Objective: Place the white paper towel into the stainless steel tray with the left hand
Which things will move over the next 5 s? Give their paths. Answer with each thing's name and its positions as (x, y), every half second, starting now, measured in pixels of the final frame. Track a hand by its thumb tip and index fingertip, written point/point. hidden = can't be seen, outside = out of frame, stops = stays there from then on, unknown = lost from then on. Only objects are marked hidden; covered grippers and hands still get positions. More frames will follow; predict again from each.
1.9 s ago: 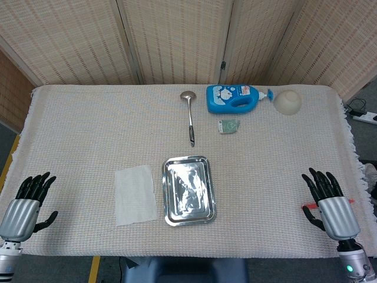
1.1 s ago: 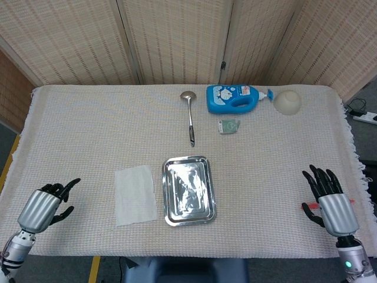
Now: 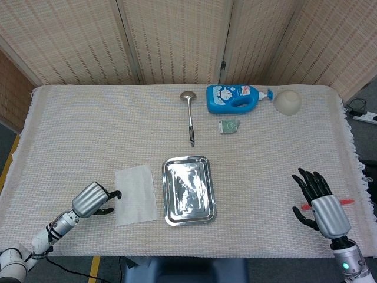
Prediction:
white paper towel: (135, 195) (135, 195) (135, 195) (140, 195) (140, 193) (138, 192) (138, 187) (153, 188) (176, 196) (183, 194) (186, 192)
left robot hand: (113, 209)/(120, 198) (113, 207)/(119, 196) (113, 207)/(119, 196) (123, 208)/(129, 197) (126, 202)/(131, 196) (124, 200)/(129, 197) (124, 192)/(128, 190) (139, 192)/(142, 190) (163, 198)/(167, 196) (169, 199)/(176, 194) (171, 199)/(180, 190)
right robot hand: (294, 208)/(293, 175) (294, 207)/(293, 174) (295, 206)/(293, 173) (295, 205)/(294, 172) (296, 205)/(295, 172) (295, 206)/(294, 173) (294, 209)/(293, 176) (299, 214)/(299, 180) (306, 218)/(308, 183) stops

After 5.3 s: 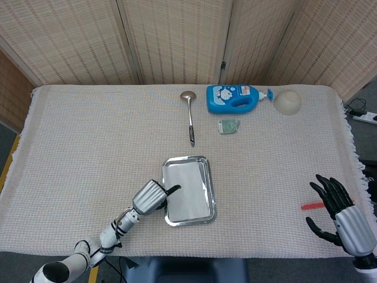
left robot hand: (170, 199)/(180, 187) (170, 197)/(180, 184) (174, 200)/(185, 187) (175, 201)/(189, 187) (170, 204)/(187, 189) (165, 205)/(182, 190) (161, 210)/(175, 199) (158, 212)/(170, 202) (159, 212)/(170, 203) (162, 210)/(172, 202) (163, 209)/(174, 200)
right robot hand: (307, 218)/(310, 183) (307, 217)/(311, 183) (307, 221)/(311, 185) (309, 222)/(313, 187) (309, 224)/(312, 189) (308, 226)/(312, 191) (308, 226)/(311, 190) (308, 225)/(311, 190) (308, 225)/(312, 189) stops

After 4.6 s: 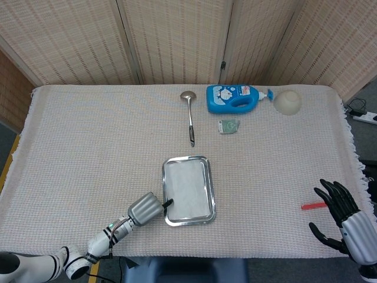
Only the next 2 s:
left robot hand: (162, 209)/(173, 200) (163, 209)/(174, 200) (162, 207)/(176, 196) (136, 200)/(150, 182) (104, 196)/(112, 174)
right robot hand: (310, 223)/(315, 188) (310, 223)/(314, 188) (309, 223)/(313, 187) (306, 222)/(309, 187) (302, 221)/(303, 186)

